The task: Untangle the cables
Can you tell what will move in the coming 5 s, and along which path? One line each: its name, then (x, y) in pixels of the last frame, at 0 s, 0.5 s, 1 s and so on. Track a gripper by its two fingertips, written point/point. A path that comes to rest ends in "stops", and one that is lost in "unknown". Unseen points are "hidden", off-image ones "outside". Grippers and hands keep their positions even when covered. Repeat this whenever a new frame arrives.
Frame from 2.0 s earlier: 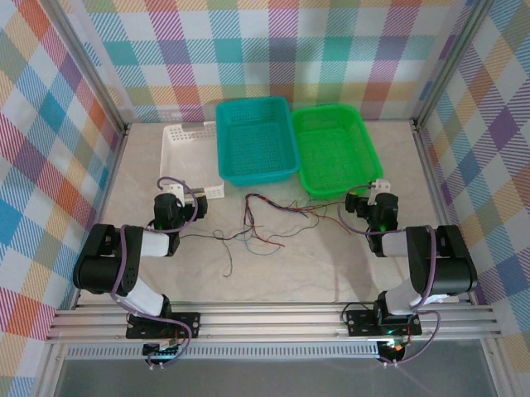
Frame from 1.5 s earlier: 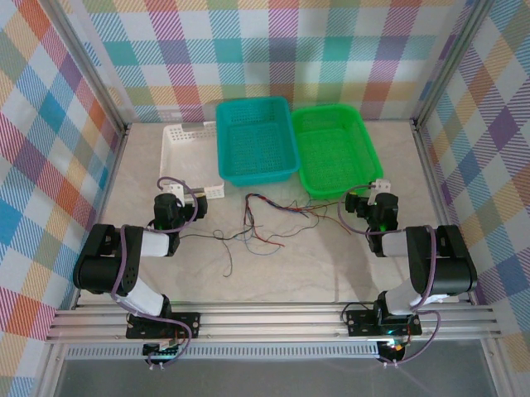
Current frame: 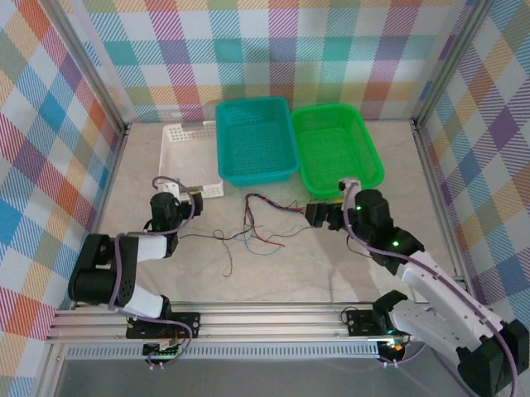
thin blue cable: (258, 220) (258, 220) (258, 220) (258, 220) (258, 220) (258, 220) (255, 219) (250, 216) (245, 214) (242, 213) (240, 215)
robot's left gripper: (166, 197)/(194, 194) (149, 189)/(177, 178) (143, 210)/(165, 189) (146, 221)/(167, 197) (146, 223)/(167, 199) (145, 223)/(165, 199) (145, 223)/(165, 199) (144, 223)/(165, 199) (149, 222)/(170, 199) (180, 211)/(196, 194) (210, 212)/(230, 203)
robot's right gripper: (309, 205)/(335, 202) (283, 220)/(310, 208) (268, 219)/(293, 202) (261, 219)/(282, 200) (268, 217)/(285, 202) (271, 210)/(283, 199) (273, 211)/(281, 204) (277, 213)/(277, 212) (276, 210)/(276, 209) (272, 207)/(272, 207) (264, 211)/(265, 211)

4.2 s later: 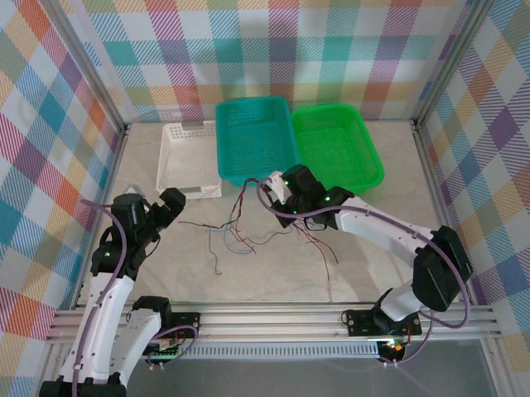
robot's left gripper: (159, 217)/(178, 195) (195, 207)/(212, 193) (210, 212)/(230, 205) (221, 212)/(232, 209) (232, 213)/(234, 213) (234, 207)/(234, 207) (243, 203)/(243, 203) (244, 203)/(245, 202) (245, 204)/(246, 204) stops
robot's right gripper: (274, 207)/(275, 207) (268, 209)/(268, 208) (263, 211)/(264, 210) (262, 214)/(262, 213) (260, 217)/(261, 216) (265, 210)/(267, 208) (271, 214)/(283, 203) (273, 237)/(284, 231) (258, 239)/(265, 230) (249, 231)/(254, 222) (240, 230)/(241, 229)

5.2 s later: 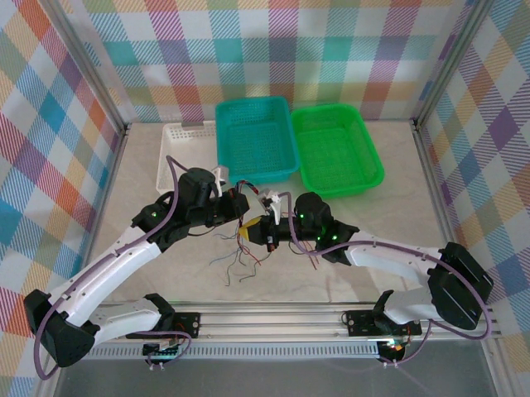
thin blue cable: (249, 217) (252, 222) (254, 228) (256, 232) (257, 231) (259, 230) (259, 229) (262, 220) (264, 203) (252, 192) (230, 185)
tangled red, black and blue cable bundle: (261, 229) (264, 235) (268, 240) (271, 245) (271, 244) (271, 244) (272, 242) (280, 236) (296, 226) (307, 225) (316, 227)
robot's left gripper: (248, 204)/(249, 204) (244, 205)/(249, 203) (237, 208)/(244, 206) (235, 222)/(244, 218) (237, 221)/(245, 218) (244, 221)/(248, 220) (248, 222)/(249, 222) (232, 216)/(232, 216) (209, 202)/(209, 202) (183, 186)/(183, 186) (144, 175)/(144, 175)
robot's right gripper: (241, 229)/(241, 229) (247, 228)/(247, 228) (252, 229)/(253, 228) (256, 229)/(257, 229) (256, 226)/(256, 225) (255, 226)/(256, 226) (254, 225)/(255, 225) (275, 209)/(275, 209) (319, 192)/(320, 192) (342, 194)/(342, 194) (354, 198)/(354, 198)

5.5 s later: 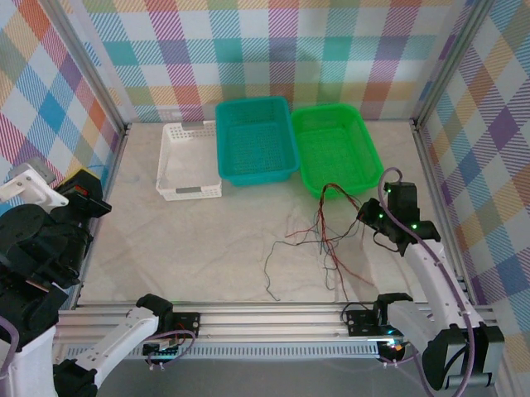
thin blue cable: (108, 189) (147, 218) (175, 156) (169, 151) (175, 145) (179, 125) (191, 119) (189, 125) (183, 133) (188, 157) (184, 169)
tangled red, black and blue cable bundle: (327, 233) (320, 236) (318, 237) (313, 239) (308, 238) (306, 238) (304, 239) (302, 239) (299, 240) (296, 242) (290, 243)
robot's left gripper: (88, 167)/(88, 167) (118, 143)/(119, 143) (141, 103)/(141, 103) (156, 92)/(156, 92) (165, 95)/(166, 95) (146, 57)/(146, 57) (166, 78)/(166, 78) (154, 55)/(154, 55) (164, 67)/(164, 67) (180, 95)/(180, 95) (188, 153)/(196, 148)
robot's right gripper: (363, 210)/(364, 210) (353, 206)/(353, 206) (349, 201)/(349, 202) (340, 200)/(341, 200) (331, 200)/(331, 200) (327, 200)/(327, 200) (324, 201)/(324, 201) (321, 200)/(322, 200) (315, 200)/(316, 201) (310, 203)/(310, 203) (302, 204)/(303, 204)

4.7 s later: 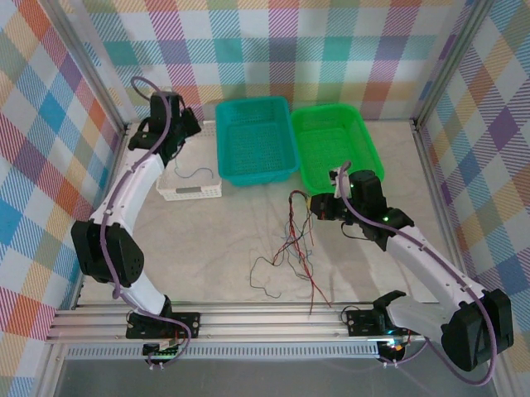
robot's left gripper: (186, 120)/(186, 120) (188, 156)/(202, 147) (186, 175)/(200, 163) (183, 217)/(197, 203) (185, 203)/(194, 192) (187, 206)/(192, 198) (189, 199)/(191, 197) (182, 169)/(182, 169) (179, 155)/(180, 155) (170, 165)/(180, 153) (184, 159)/(197, 143)
robot's right gripper: (308, 202)/(309, 202) (298, 199)/(298, 199) (295, 198)/(295, 198) (295, 198)/(295, 198) (295, 198)/(295, 198) (295, 198)/(295, 198) (295, 198)/(295, 198) (295, 198)/(295, 198) (295, 199)/(296, 199) (296, 200)/(296, 200) (289, 194)/(289, 193)

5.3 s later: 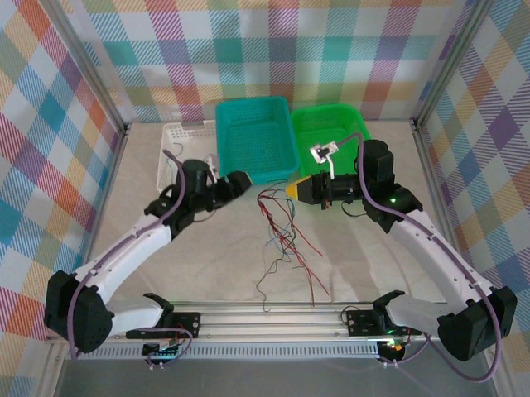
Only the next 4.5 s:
tangled red, black and blue cable bundle: (286, 239) (297, 244) (299, 241) (291, 231) (289, 234) (287, 238) (285, 238) (284, 235) stops
robot's left gripper: (233, 190)/(247, 180) (259, 213)/(271, 209) (264, 219)/(274, 221) (265, 231)/(279, 234) (277, 218)/(283, 219) (271, 221)/(271, 221) (267, 211)/(267, 210) (274, 209)/(274, 209) (273, 210)/(273, 209) (267, 210)/(273, 206)
robot's right gripper: (287, 191)/(287, 191) (285, 190)/(285, 190) (287, 183)/(287, 183) (286, 182)/(286, 182) (286, 185)/(286, 185) (308, 172)/(315, 174) (299, 204)/(308, 199) (281, 215)/(289, 211) (276, 217)/(281, 214) (277, 219)/(277, 219)

